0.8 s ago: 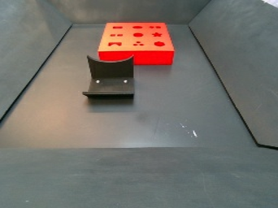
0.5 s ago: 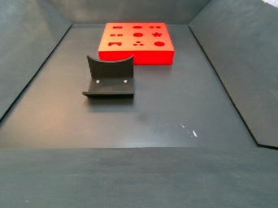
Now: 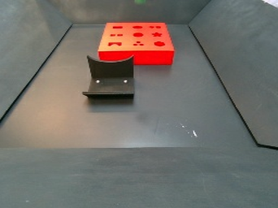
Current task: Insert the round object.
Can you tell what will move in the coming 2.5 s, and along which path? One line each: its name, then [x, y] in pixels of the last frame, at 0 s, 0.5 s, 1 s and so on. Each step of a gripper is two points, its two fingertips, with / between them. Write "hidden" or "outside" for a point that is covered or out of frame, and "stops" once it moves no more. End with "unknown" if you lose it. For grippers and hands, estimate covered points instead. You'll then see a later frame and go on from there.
green cylinder peg: [140, 1] [136, 9] [138, 15] [141, 22] [141, 31] [141, 32]
robot gripper: outside outside outside [134, 20]/[147, 20] [135, 30]/[147, 29] [135, 30]/[147, 30]

